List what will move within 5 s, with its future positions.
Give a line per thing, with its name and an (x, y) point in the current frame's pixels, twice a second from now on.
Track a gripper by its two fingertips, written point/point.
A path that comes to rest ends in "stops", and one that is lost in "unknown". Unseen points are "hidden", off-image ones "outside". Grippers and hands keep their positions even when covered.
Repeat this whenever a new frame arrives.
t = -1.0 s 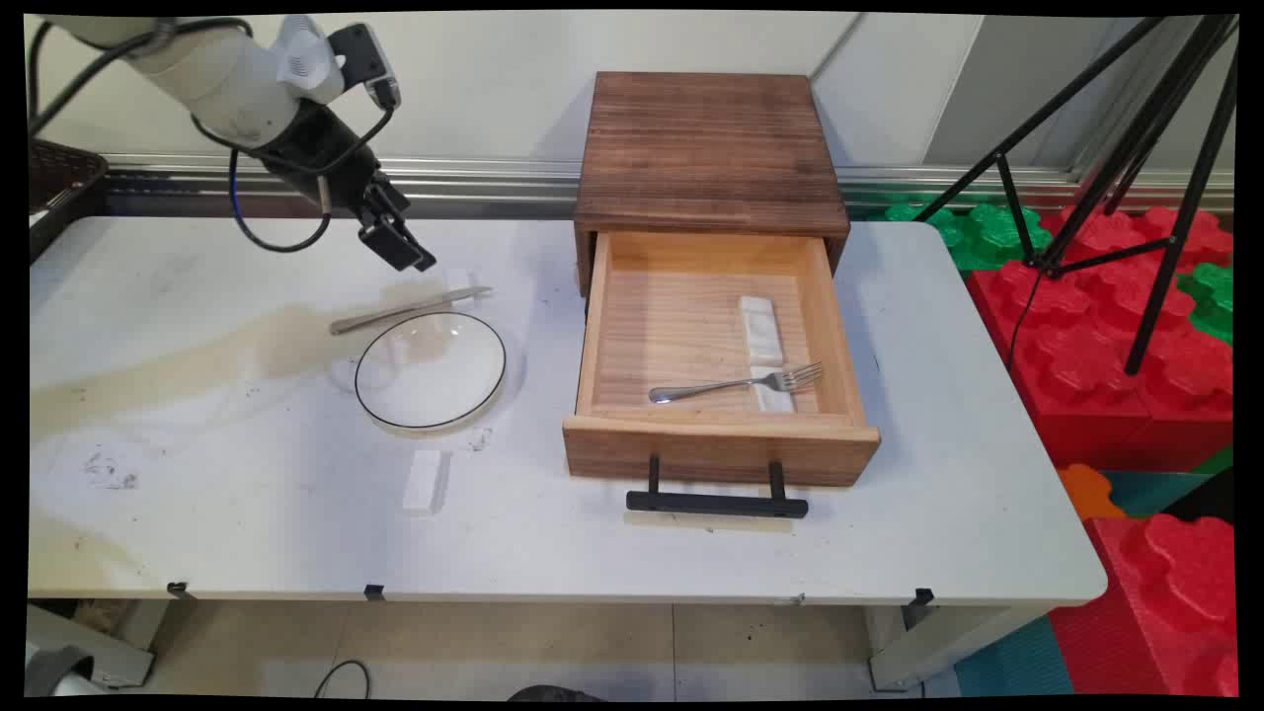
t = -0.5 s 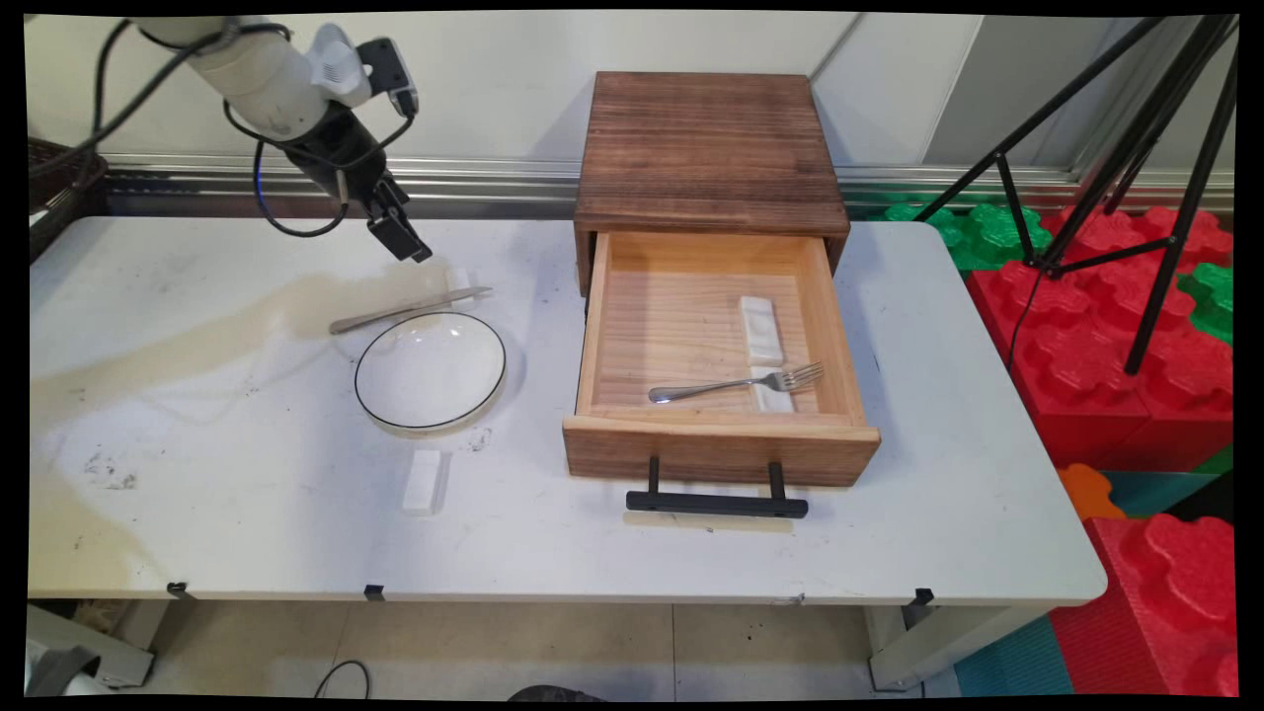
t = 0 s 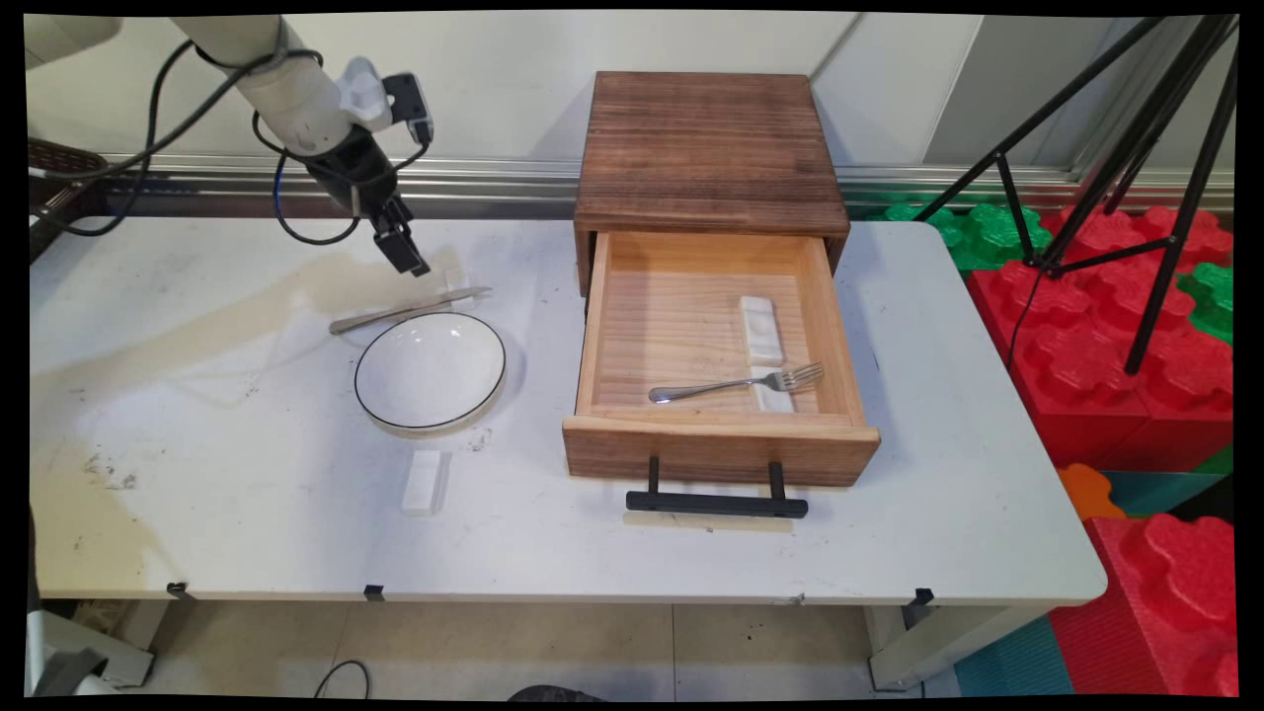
silver table knife: (411, 308) (411, 308) (411, 308) (411, 308) (411, 308) (409, 305) (404, 294) (402, 267) (436, 204) (511, 150) (610, 119)
black robot gripper: (415, 277)/(427, 267) (420, 306)/(434, 296) (419, 310)/(435, 300) (423, 314)/(436, 300) (425, 314)/(435, 300) (423, 311)/(430, 300) (418, 300)/(424, 290) (416, 273)/(421, 263) (446, 212)/(452, 200) (518, 160)/(525, 148) (614, 134)/(622, 120)

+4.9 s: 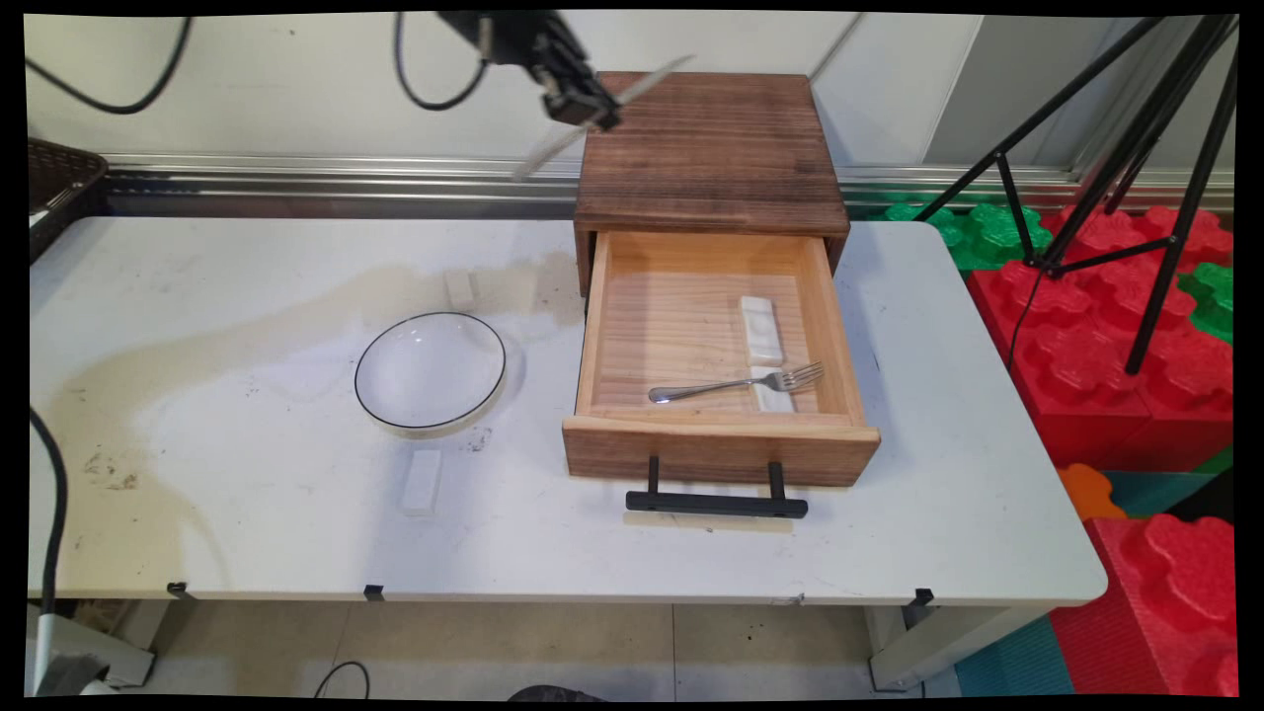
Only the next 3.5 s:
silver table knife: (604, 113) (647, 157) (689, 201) (728, 245) (721, 272) (714, 298) (713, 308) (713, 323)
black robot gripper: (608, 128)/(616, 115) (651, 171)/(659, 158) (695, 215)/(702, 202) (734, 257)/(742, 245) (727, 283)/(734, 272) (719, 310)/(725, 298) (723, 320)/(729, 308) (723, 338)/(727, 321)

